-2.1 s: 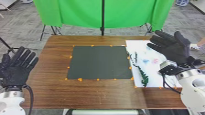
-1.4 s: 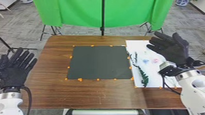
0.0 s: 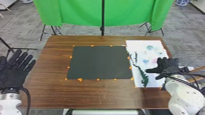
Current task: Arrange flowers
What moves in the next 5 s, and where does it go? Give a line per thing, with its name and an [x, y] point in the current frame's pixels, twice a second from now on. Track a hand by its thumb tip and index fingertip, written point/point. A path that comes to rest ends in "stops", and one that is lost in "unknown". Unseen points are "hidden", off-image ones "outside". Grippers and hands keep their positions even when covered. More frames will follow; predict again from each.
green fern leaf: [143, 77] [143, 77] [144, 77] [145, 77] [146, 78] [146, 78] [147, 78] [147, 78] [147, 73] [147, 69] [132, 62]
left black-gloved robot hand: [3, 57]/[20, 50] [5, 58]/[21, 51] [7, 58]/[21, 51] [6, 59]/[21, 52] [6, 60]/[21, 54] [6, 61]/[20, 55] [6, 61]/[20, 54] [6, 60]/[20, 54] [5, 61]/[20, 54] [4, 61]/[20, 55] [0, 64]/[14, 57]
right black-gloved robot hand: [156, 79]/[146, 71] [149, 82]/[141, 77] [144, 82]/[143, 78] [145, 82]/[144, 76] [146, 82]/[145, 75] [146, 81]/[146, 74] [145, 82]/[145, 75] [144, 82]/[145, 76] [144, 77]/[145, 71] [144, 73]/[145, 66] [129, 65]/[130, 58]

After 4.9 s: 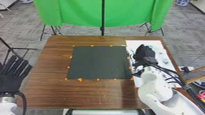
green fern leaf: [136, 62] [116, 62] [104, 68] [93, 70] [84, 70] stops
left black-gloved robot hand: [0, 63]/[14, 57] [0, 65]/[14, 58] [3, 67]/[18, 60] [8, 59]/[23, 53] [13, 60]/[27, 54] [17, 58]/[30, 51] [17, 54]/[30, 47] [17, 52]/[30, 44] [14, 51]/[28, 43] [13, 53]/[27, 46] [14, 57]/[28, 50]
right black-gloved robot hand: [133, 65]/[134, 58] [115, 64]/[114, 57] [103, 67]/[103, 60] [91, 69]/[91, 62] [81, 68]/[80, 61] [80, 68]/[79, 61] [81, 68]/[81, 61] [82, 69]/[82, 62] [82, 70]/[82, 63] [82, 73]/[80, 66] [82, 77]/[78, 71]

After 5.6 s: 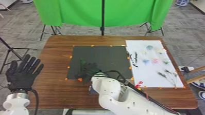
left black-gloved robot hand: [14, 62]/[28, 56] [16, 61]/[30, 55] [17, 60]/[30, 55] [17, 61]/[30, 55] [17, 61]/[30, 56] [19, 60]/[32, 54] [20, 57]/[33, 51] [20, 58]/[33, 51] [21, 59]/[34, 52] stops
right black-gloved robot hand: [83, 83]/[76, 76] [80, 85]/[73, 79] [78, 86]/[71, 81] [79, 80]/[71, 75] [102, 60]/[92, 54] [151, 48]/[142, 40] [178, 58]/[171, 52] [181, 71]/[175, 66] [177, 75]/[170, 72] [173, 79]/[167, 76] [172, 80]/[168, 77]

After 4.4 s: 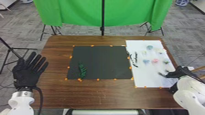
olive three-branched sprig: [168, 77] [169, 77] [170, 77] [169, 76] [166, 69] [146, 58] [118, 58] [109, 63] [105, 68] [101, 69] [99, 70]
left black-gloved robot hand: [21, 59]/[34, 53] [22, 59]/[35, 53] [22, 59]/[35, 53] [22, 60]/[35, 54] [21, 61]/[34, 55] [20, 62]/[32, 55] [27, 58]/[39, 53] [36, 56]/[47, 51] [43, 54]/[55, 50] [47, 54]/[58, 52] [47, 55]/[57, 52]
right black-gloved robot hand: [173, 79]/[166, 76] [172, 80]/[168, 76] [171, 80]/[169, 76] [169, 77]/[169, 72] [168, 71]/[168, 66] [148, 61]/[147, 56] [119, 60]/[119, 54] [108, 65]/[108, 59] [102, 70]/[102, 65] [98, 71]/[98, 66] [96, 72]/[95, 66]

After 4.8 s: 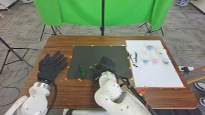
left black-gloved robot hand: [48, 55]/[59, 52] [45, 56]/[55, 53] [37, 59]/[48, 55] [30, 62]/[42, 57] [31, 63]/[42, 58] [30, 63]/[42, 59] [30, 63]/[42, 58] [29, 63]/[41, 58] stops
right black-gloved robot hand: [96, 72]/[96, 67] [95, 71]/[94, 65] [102, 74]/[103, 65] [107, 77]/[110, 66] [103, 80]/[104, 69] [107, 75]/[109, 64] [123, 56]/[130, 46] [128, 58]/[134, 48] [129, 61]/[132, 51] [129, 61]/[130, 52] [128, 60]/[130, 52]

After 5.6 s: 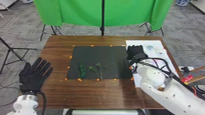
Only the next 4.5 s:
dark forked sprig: [131, 58] [123, 65] [117, 70] [115, 71] stops
left black-gloved robot hand: [28, 64]/[40, 58] [26, 64]/[38, 58] [27, 63]/[40, 58] [26, 63]/[38, 58] [26, 63]/[38, 58] [26, 63]/[38, 58] [27, 64]/[39, 58] [27, 62]/[39, 57] [26, 61]/[39, 56] [26, 60]/[39, 54]
right black-gloved robot hand: [128, 58]/[129, 52] [119, 65]/[120, 58] [113, 72]/[114, 63] [111, 76]/[113, 63] [110, 77]/[110, 65] [111, 71]/[113, 60] [112, 64]/[118, 53] [122, 63]/[126, 55] [134, 64]/[135, 58] [146, 65]/[144, 61]

